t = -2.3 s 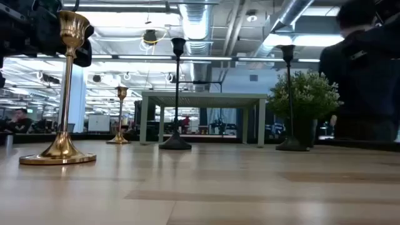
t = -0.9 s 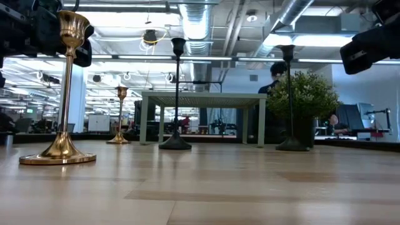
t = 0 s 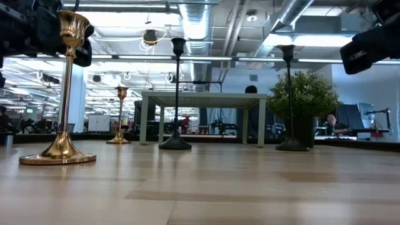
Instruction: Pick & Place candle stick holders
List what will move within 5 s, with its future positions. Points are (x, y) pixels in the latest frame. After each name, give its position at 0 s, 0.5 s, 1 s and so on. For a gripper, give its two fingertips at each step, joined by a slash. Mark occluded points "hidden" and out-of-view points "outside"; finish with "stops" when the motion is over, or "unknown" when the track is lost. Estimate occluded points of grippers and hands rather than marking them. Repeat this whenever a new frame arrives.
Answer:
robot's left gripper: (95, 31)/(94, 31) (95, 28)/(94, 28) (95, 29)/(94, 28) (95, 28)/(94, 27) (95, 27)/(94, 26) (96, 26)/(95, 26) (99, 38)/(98, 37) (101, 48)/(100, 47) (102, 44)/(101, 43) (103, 29)/(102, 28) (113, 42)/(113, 41)
robot's right gripper: (355, 41)/(355, 41) (355, 40)/(355, 40) (356, 45)/(356, 45) (356, 46)/(356, 46) (355, 45)/(355, 45) (350, 27)/(350, 27) (347, 29)/(347, 29) (347, 29)/(347, 29) (347, 29)/(347, 29) (347, 29)/(347, 29) (330, 38)/(330, 38)

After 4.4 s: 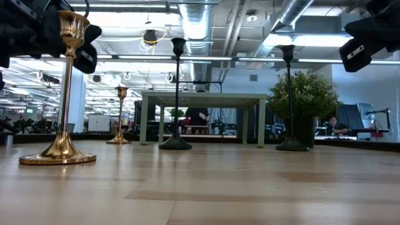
robot's left gripper: (103, 33)/(102, 32) (108, 35)/(108, 35) (129, 46)/(128, 46) (132, 46)/(132, 45) (142, 59)/(141, 57) (152, 64)/(150, 59) (168, 64)/(170, 60) (168, 69)/(170, 66) (172, 70)/(175, 66) (185, 73)/(190, 70) (184, 72)/(188, 70)
robot's right gripper: (347, 29)/(347, 29) (335, 30)/(335, 30) (315, 44)/(315, 44) (310, 37)/(310, 37) stops

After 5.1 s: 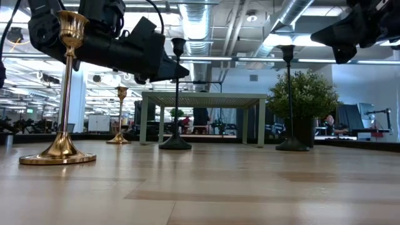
black candlestick holder: (176, 94) (176, 94) (176, 88) (170, 70) (164, 40) (167, 30) (168, 39) (168, 48) (169, 53) stops
robot's left gripper: (184, 72)/(188, 70) (184, 75)/(187, 74) (185, 75)/(186, 74) (174, 54)/(175, 54) (172, 9)/(172, 9) (168, 14)/(169, 13) (171, 43)/(172, 43) (173, 46)/(174, 46) (176, 49)/(177, 49) stops

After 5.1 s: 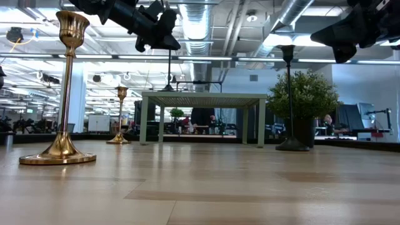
robot's left gripper: (176, 49)/(178, 48) (174, 50)/(179, 47) (167, 44)/(174, 40) (152, 32)/(157, 26) (153, 17)/(153, 13) (150, 35)/(150, 35) (152, 32)/(152, 31) (156, 24)/(156, 24) (153, 11)/(153, 11) stops
robot's right gripper: (311, 39)/(311, 39) (311, 39)/(311, 39) (311, 39)/(311, 39) (311, 39)/(311, 39) (311, 34)/(311, 34) (311, 37)/(311, 37) (311, 37)/(311, 37) (308, 47)/(308, 47) (302, 53)/(302, 53) (296, 54)/(298, 57) (287, 67)/(293, 71)

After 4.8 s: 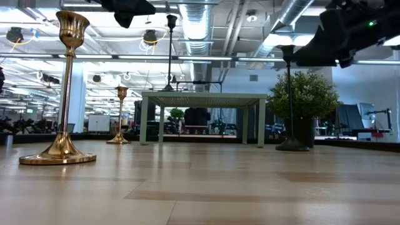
black candlestick holder: (291, 98) (291, 98) (291, 98) (290, 91) (280, 52) (254, 15) (218, 27) (207, 46) (205, 56) (204, 60) (204, 64)
robot's left gripper: (153, 11)/(153, 10) (153, 11)/(153, 10) (157, 20)/(157, 20) (158, 24)/(158, 23) (154, 12)/(153, 12) (152, 8)/(152, 8) outside stops
robot's right gripper: (290, 60)/(296, 64) (284, 68)/(289, 70) (282, 67)/(286, 69) (283, 65)/(284, 65) (277, 10)/(277, 11) outside outside (203, 26)/(203, 27) (205, 29)/(205, 30) (199, 40)/(199, 41) (202, 46)/(202, 46)

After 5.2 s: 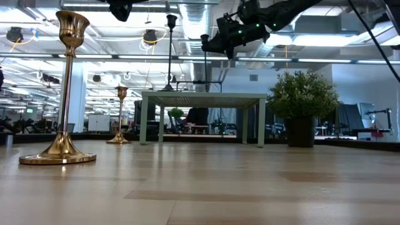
robot's left gripper: outside (145, 10)/(144, 9) (146, 8)/(146, 7) (146, 6)/(146, 6) (147, 5)/(147, 5) (147, 4)/(147, 4) (147, 4)/(147, 4) (148, 7)/(148, 7) (127, 54)/(127, 54) (111, 89)/(111, 89) (103, 96)/(104, 96)
robot's right gripper: (202, 47)/(202, 48) (202, 47)/(202, 48) (205, 38)/(207, 43) (231, 8)/(232, 16) outside outside (337, 20)/(337, 20) (329, 30)/(329, 30) (323, 41)/(323, 41) stops

